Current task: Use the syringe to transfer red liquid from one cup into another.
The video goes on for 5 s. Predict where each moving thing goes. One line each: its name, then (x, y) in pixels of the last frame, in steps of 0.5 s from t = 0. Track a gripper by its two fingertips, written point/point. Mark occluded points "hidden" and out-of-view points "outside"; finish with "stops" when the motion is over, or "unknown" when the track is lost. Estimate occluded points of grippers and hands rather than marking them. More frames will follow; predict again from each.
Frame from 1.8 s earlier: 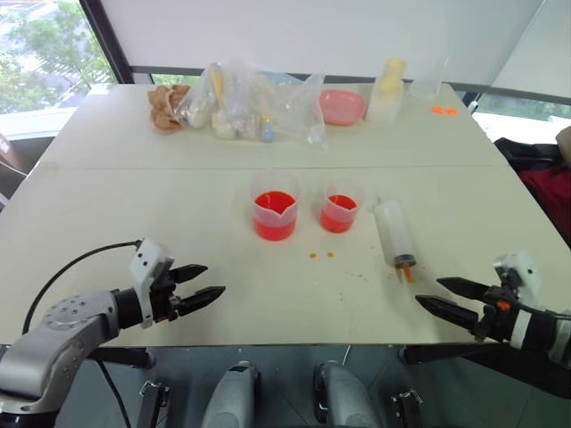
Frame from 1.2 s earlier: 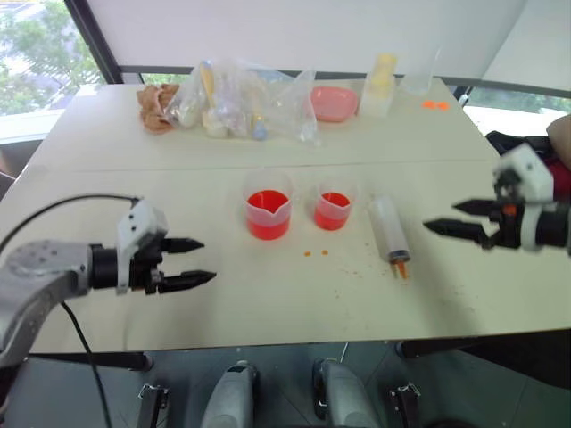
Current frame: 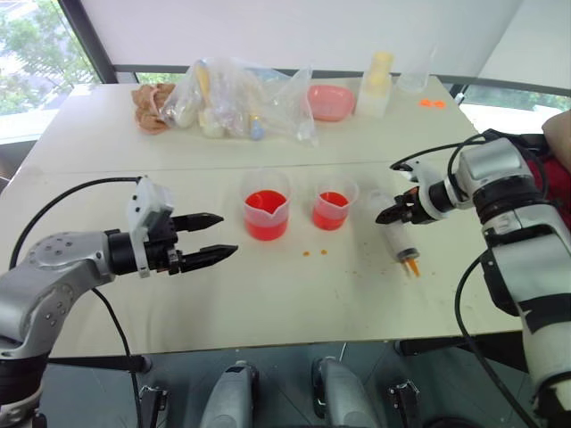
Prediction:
clear syringe with orange tip: (394, 226) (326, 135) (263, 95) (242, 152) (250, 156) (258, 160) (259, 159) (259, 156) (257, 148) (253, 136) (321, 101)
left gripper: (224, 218)/(238, 247) (198, 184)/(216, 208) (184, 134)/(205, 157) (201, 97)/(222, 120) (227, 103)/(239, 120) (253, 110)/(256, 120) (258, 106)/(259, 115) (256, 96)/(257, 107) (241, 119)/(249, 135) (217, 164)/(235, 186) (217, 159)/(236, 182)
right gripper: (393, 200)/(375, 222) (331, 106)/(306, 119) (273, 73)/(244, 81) (251, 137)/(226, 151) (258, 142)/(235, 156) (265, 148)/(244, 160) (266, 149)/(246, 161) (265, 150)/(245, 160) (264, 143)/(242, 153) (261, 131)/(237, 142) (331, 92)/(304, 100)

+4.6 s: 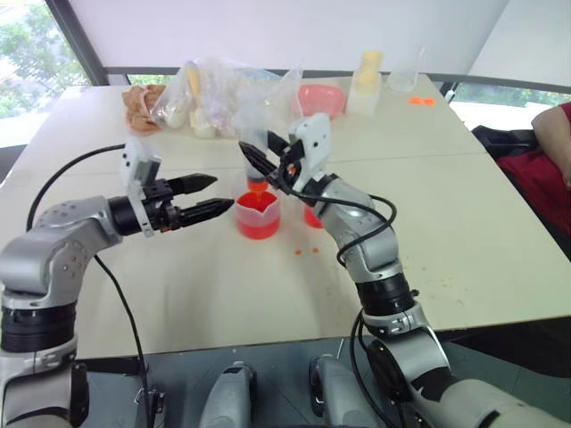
clear syringe with orange tip: (254, 136) (338, 93) (349, 109) (342, 125) (337, 134) (339, 138) (335, 145) (335, 149) (350, 113) (401, 138) (400, 186)
left gripper: (218, 178)/(235, 202) (217, 154)/(237, 178) (265, 76)/(286, 106) (318, 32)/(339, 68) (331, 36)/(349, 69) (344, 60)/(347, 73) (342, 79)/(343, 88) (340, 92)/(341, 101) (315, 62)/(330, 79) (284, 157)/(300, 181) (278, 213)/(291, 239)
right gripper: (262, 131)/(238, 142) (349, 82)/(320, 90) (358, 104)/(331, 111) (350, 120)/(324, 127) (344, 128)/(319, 135) (346, 131)/(322, 138) (343, 136)/(319, 144) (342, 139)/(319, 148) (362, 103)/(334, 111) (405, 123)/(389, 128) (400, 171)/(389, 176)

